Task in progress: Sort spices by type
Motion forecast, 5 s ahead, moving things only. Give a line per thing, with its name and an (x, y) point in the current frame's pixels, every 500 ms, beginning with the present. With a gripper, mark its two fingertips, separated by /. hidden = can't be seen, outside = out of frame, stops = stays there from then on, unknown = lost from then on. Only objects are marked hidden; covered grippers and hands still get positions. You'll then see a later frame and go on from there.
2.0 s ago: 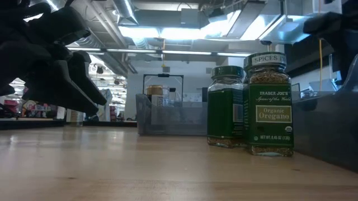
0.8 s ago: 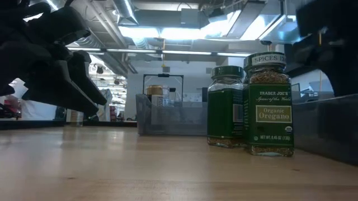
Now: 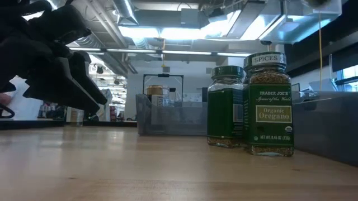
green-label spice jar: (319, 1) (196, 4) hidden hidden hidden hidden (142, 22) (136, 72) (136, 33) (146, 4) (146, 2)
robot's left gripper: (106, 102)/(98, 110) (123, 74)/(112, 71) (142, 17)/outside (147, 1)/outside outside outside (144, 23)/(141, 35) (141, 66)/(132, 83) (144, 29)/(135, 52) outside/(145, 23) outside/(150, 19)
robot's right gripper: outside outside outside outside outside outside outside outside outside/(176, 14) outside/(156, 20) outside/(144, 21)

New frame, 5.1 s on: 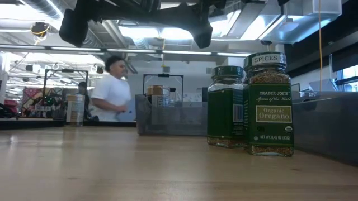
green-label spice jar: (145, 1) (143, 0) hidden hidden hidden hidden hidden hidden (144, 20) (135, 50) (123, 78)
robot's left gripper: outside/(150, 18) outside/(151, 7) outside/(151, 5) outside/(151, 5) outside/(155, 9) outside/(155, 7) outside outside outside/(116, 15) (113, 9)/(106, 18) outside
robot's right gripper: outside/(144, 21) outside/(141, 12) outside outside outside/(137, 5) outside outside outside outside (123, 37)/(135, 52) (112, 75)/(126, 82)

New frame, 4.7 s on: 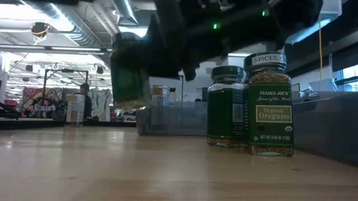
green-label spice jar: (130, 71) (118, 83) (119, 65) (113, 76) (107, 99) (111, 103) (114, 106) stops
green-label spice jar: (227, 107) (219, 106) (234, 107) stops
robot's right gripper: (117, 61)/(130, 70) (106, 76)/(121, 81) (108, 58)/(122, 66) (102, 70)/(114, 72) (96, 94)/(107, 95) (97, 99)/(108, 100) (98, 109)/(116, 107) (147, 59)/(154, 63) outside/(249, 14) outside/(350, 51) outside

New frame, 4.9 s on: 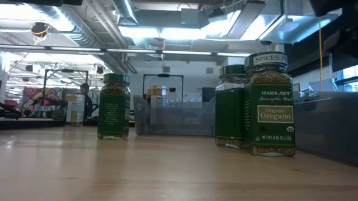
green-label spice jar: hidden hidden hidden hidden hidden (351, 64) (270, 47) (135, 20) (59, 41) (43, 74) (45, 77)
robot's left gripper: outside outside (86, 3)/(69, 4) (86, 3)/(69, 4) (86, 3)/(69, 4) (86, 3)/(69, 4) (86, 3)/(69, 4) (86, 3)/(69, 4) (79, 11)/(59, 14) (74, 4)/(57, 6) (40, 12)/outside
robot's right gripper: outside outside outside/(354, 76) outside outside outside outside outside (38, 46)/(65, 54) (15, 54)/(51, 63) (27, 64)/(60, 68)

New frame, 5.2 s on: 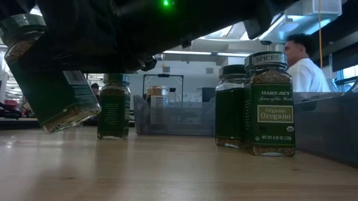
green-label spice jar: (48, 74) (54, 81) (61, 88) (66, 94) (69, 94) stops
green-label oregano jar: (270, 104) (270, 104) (270, 104) (270, 104) (270, 104) (270, 104) (270, 104) (273, 97) (308, 103) (318, 104) (318, 104)
gray plastic bin: (327, 126) (327, 126) (327, 126) (327, 126) (327, 126) (327, 126) (327, 126) (327, 126) (336, 125) stops
robot's left gripper: (40, 33)/outside (58, 53)/(19, 40) (55, 47)/(17, 33) (88, 76)/(61, 66) (108, 60)/(64, 35) (90, 37)/(49, 23) (94, 38)/(57, 26) (98, 32)/(59, 15) stops
robot's right gripper: (28, 63)/(60, 67) (29, 64)/(61, 68) (36, 12)/(78, 30) (220, 3)/(212, 20) (264, 11)/(248, 28) (255, 23)/(264, 42) (259, 64)/(269, 71) (269, 73)/(271, 76) (292, 23)/(290, 28) (312, 19)/(304, 29) (303, 12)/(287, 35)

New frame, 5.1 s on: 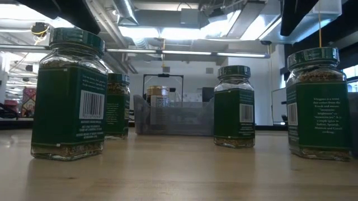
robot's left gripper: (98, 32)/(59, 15) (98, 32)/(59, 15) (98, 32)/(59, 15) (98, 32)/(59, 15) (99, 31)/(59, 15) (101, 31)/(66, 16) stops
robot's right gripper: (300, 15)/(285, 36) (317, 21)/(291, 44) (323, 77)/(301, 82) (302, 36)/(288, 47) outside outside outside outside outside outside outside/(257, 17)

